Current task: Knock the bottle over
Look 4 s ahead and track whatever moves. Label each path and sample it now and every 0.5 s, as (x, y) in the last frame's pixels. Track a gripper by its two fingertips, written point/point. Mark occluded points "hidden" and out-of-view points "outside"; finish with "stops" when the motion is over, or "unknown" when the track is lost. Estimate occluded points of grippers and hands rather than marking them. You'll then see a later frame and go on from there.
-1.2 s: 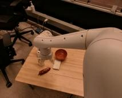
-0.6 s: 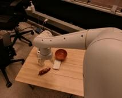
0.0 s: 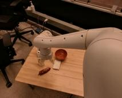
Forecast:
clear plastic bottle: (40, 57) (40, 57) (40, 57) (40, 57) (40, 57) (40, 57) (41, 57) (45, 58) (50, 61)
robot's right gripper: (43, 64)/(55, 63) (43, 64)/(55, 63) (43, 64)/(55, 63) (36, 59)/(47, 57) (29, 60)/(35, 57) (29, 58)/(30, 57) (35, 55)/(36, 55) (43, 52)/(43, 52) (43, 50)/(44, 50)

